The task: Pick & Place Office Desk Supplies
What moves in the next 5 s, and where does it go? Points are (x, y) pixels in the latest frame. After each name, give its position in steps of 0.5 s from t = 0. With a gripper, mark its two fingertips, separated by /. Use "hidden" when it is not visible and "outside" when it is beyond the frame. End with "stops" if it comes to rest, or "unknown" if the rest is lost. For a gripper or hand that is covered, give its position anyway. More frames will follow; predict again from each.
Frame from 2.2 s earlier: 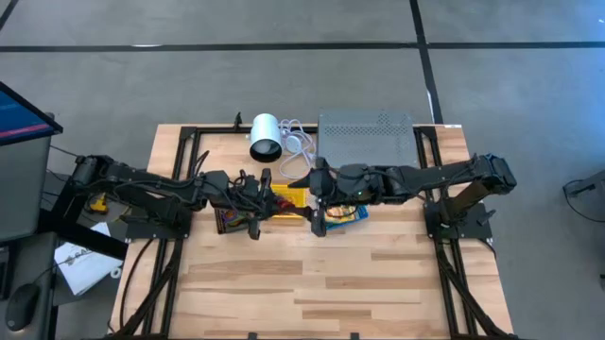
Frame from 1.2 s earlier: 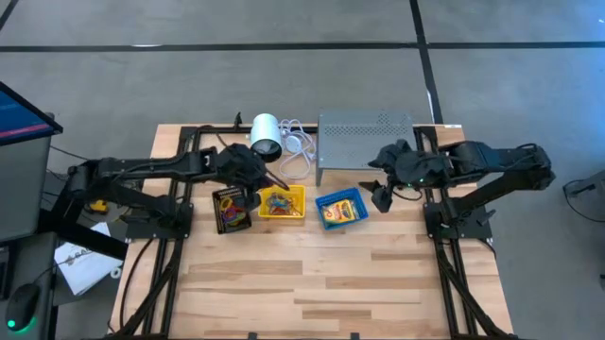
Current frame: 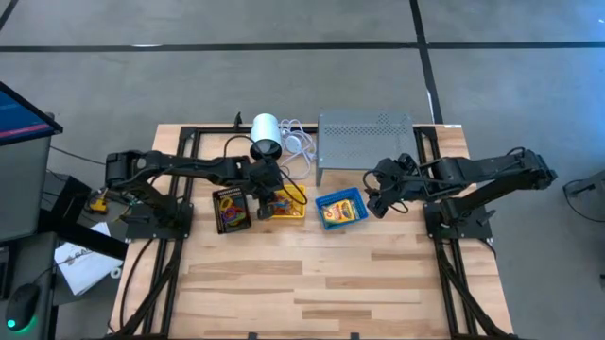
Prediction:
robot's left gripper: (278, 201)/(278, 201) (279, 199)/(279, 202) (279, 188)/(283, 203) (274, 164)/(277, 179) (267, 171)/(266, 184) (272, 171)/(272, 184) (273, 176)/(272, 190) stops
robot's right gripper: (365, 189)/(376, 174) (364, 189)/(375, 174) (363, 190)/(374, 174) (356, 201)/(363, 182) (347, 222)/(352, 204) (326, 223)/(337, 210) (314, 224)/(325, 216) (318, 224)/(327, 217) (318, 223)/(327, 216) (318, 223)/(325, 218) (319, 227)/(323, 224)

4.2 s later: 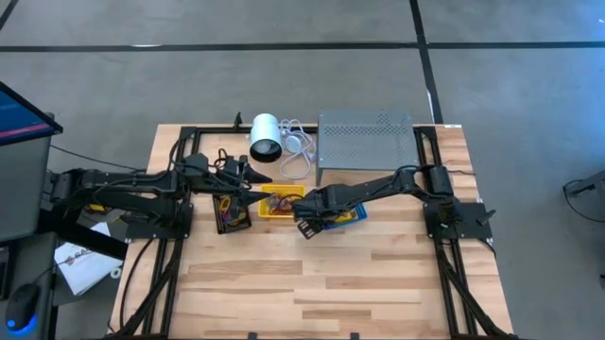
blue plastic basket: (340, 209) (337, 209) (333, 209) (336, 214) (346, 223) (360, 208) (373, 175) (385, 147) (394, 134) (400, 131) (403, 134)
yellow crayon box: (338, 212) hidden hidden hidden (346, 223) (360, 209) (373, 176) hidden hidden hidden (402, 135)
robot's right gripper: (318, 223)/(327, 217) (318, 224)/(324, 219) (321, 227)/(323, 226) (331, 237)/(331, 237) (344, 249)/(344, 249) (358, 235)/(358, 235) (374, 203)/(374, 203) (385, 173)/(385, 173) (393, 154)/(393, 154) (399, 155)/(399, 155) (402, 159)/(402, 159)

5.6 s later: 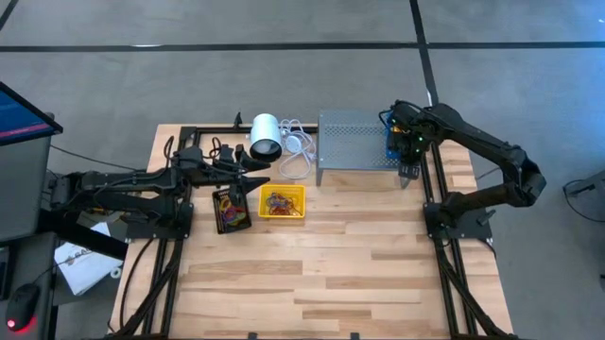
robot's left gripper: (271, 166)/(271, 178) (271, 166)/(271, 178) (271, 166)/(271, 178) (271, 167)/(270, 179) (271, 167)/(270, 180) (271, 167)/(270, 180) (271, 163)/(270, 175) (266, 159)/(267, 169) (257, 164)/(259, 174) stops
robot's right gripper: (404, 162)/(405, 159) (403, 167)/(406, 155) (403, 168)/(406, 156) (400, 160)/(405, 148) (400, 165)/(405, 152) (396, 158)/(401, 145) (358, 175)/(360, 159) (314, 214)/(315, 198) (293, 219)/(294, 207) (289, 222)/(290, 210) (286, 224)/(287, 215)

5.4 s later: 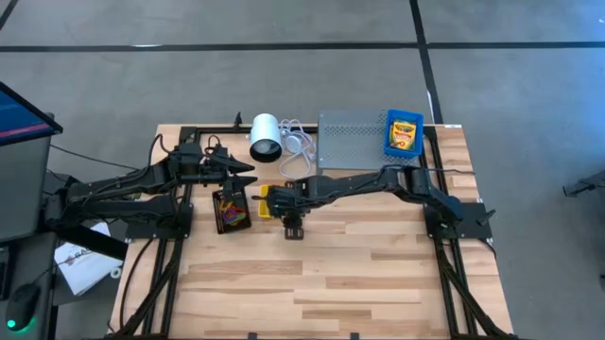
yellow basket of clips: (282, 202) (282, 202) (285, 204) (292, 208) (306, 223) (319, 233) stops
robot's left gripper: (255, 168)/(258, 178) (255, 168)/(258, 178) (249, 162)/(253, 172) (248, 161)/(252, 172) (250, 176)/(251, 187) (251, 194)/(252, 204) (254, 199)/(255, 210) (255, 198)/(255, 209) (257, 191)/(258, 203) (258, 189)/(259, 200) (257, 184)/(258, 196)
robot's right gripper: (286, 220)/(286, 212) (288, 220)/(289, 207) (294, 220)/(294, 211) (301, 218)/(301, 218) (326, 233)/(326, 232) (342, 236)/(342, 236) (344, 236)/(342, 234) (349, 242)/(342, 232) (302, 257)/(304, 244) (299, 249)/(304, 240) (306, 250)/(313, 239)

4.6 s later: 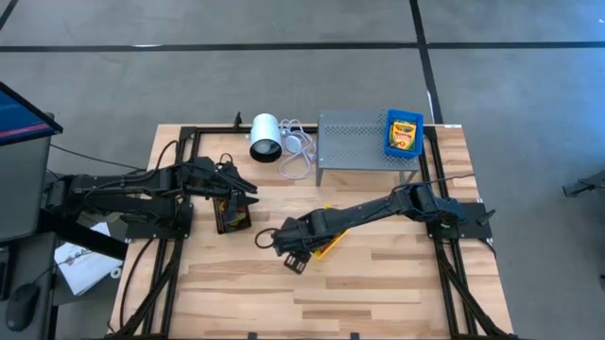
yellow basket of clips: (323, 233) (322, 232) (320, 232) (322, 235) (323, 239) (323, 224) (332, 177) (343, 145) (353, 133) (362, 132) (366, 134)
robot's left gripper: (258, 189)/(259, 200) (255, 183)/(255, 195) (246, 198)/(243, 211) (245, 197)/(241, 209) (245, 197)/(242, 209) stops
robot's right gripper: (301, 249)/(307, 240) (306, 251)/(312, 240) (308, 255)/(314, 245) (312, 253)/(315, 248) (325, 260)/(325, 260) (332, 253)/(332, 252) (333, 202)/(333, 202) (341, 161)/(341, 161) (353, 154)/(353, 154) (362, 153)/(362, 153) (367, 158)/(367, 157)

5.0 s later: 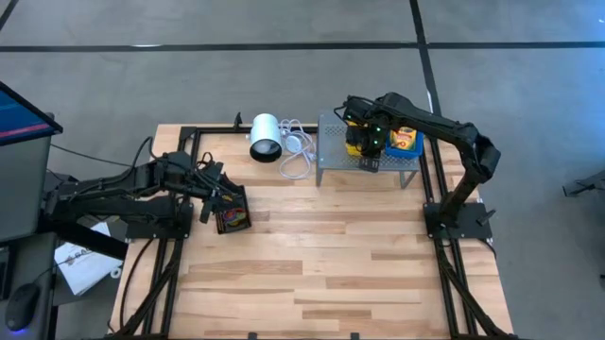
black basket of colorful rubber bands: (232, 210) (232, 210) (232, 210) (232, 210) (232, 210) (232, 210) (232, 210) (232, 210) (233, 210) (244, 212) (255, 217)
robot's left gripper: (246, 193)/(243, 205) (246, 193)/(243, 205) (246, 191)/(244, 204) (246, 192)/(244, 204) (243, 213)/(243, 224) (218, 219)/(221, 228) (212, 208)/(219, 214) (209, 206)/(219, 209) (211, 209)/(220, 211) (219, 207)/(226, 209) (241, 211)/(246, 212)
robot's right gripper: (367, 158)/(367, 157) (367, 163)/(369, 157) (366, 164)/(369, 155) (366, 163)/(370, 153) (363, 164)/(366, 153) (349, 173)/(351, 161) (338, 187)/(339, 174) (338, 187)/(337, 174) (338, 191)/(336, 178) (337, 192)/(336, 179) (340, 203)/(338, 189)

